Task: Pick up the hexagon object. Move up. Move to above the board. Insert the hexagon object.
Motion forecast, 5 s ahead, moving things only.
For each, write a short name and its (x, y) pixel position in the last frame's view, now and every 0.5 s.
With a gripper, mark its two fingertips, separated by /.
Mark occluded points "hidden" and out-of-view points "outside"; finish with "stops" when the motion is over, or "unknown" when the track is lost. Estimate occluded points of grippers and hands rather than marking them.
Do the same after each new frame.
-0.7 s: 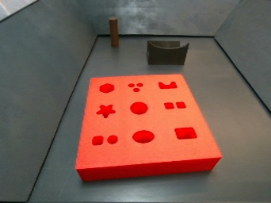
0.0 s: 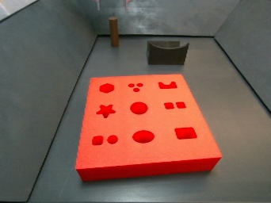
brown hexagonal peg: (114, 32) (114, 32) (114, 32) (114, 32) (114, 31) (115, 29) (115, 21) (112, 10) hidden hidden hidden
gripper: (125, 11)/(102, 11) (127, 18)/(104, 20) (127, 25)/(105, 27) (120, 26)/(111, 27) (119, 24)/(109, 26) (120, 24)/(111, 26) (120, 14)/(110, 15) (117, 3)/(106, 4) outside outside outside

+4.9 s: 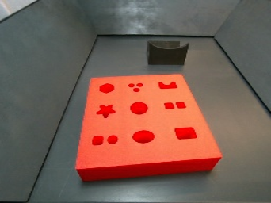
brown hexagonal peg: hidden hidden hidden (124, 2) (127, 5) (109, 20) (104, 43) (103, 62) (103, 72) (106, 79) (108, 83)
gripper: outside outside outside outside outside outside (117, 36)/(97, 35) (113, 56)/(95, 55) (115, 59)/(98, 59) (121, 72)/(105, 73) (118, 78)/(103, 78)

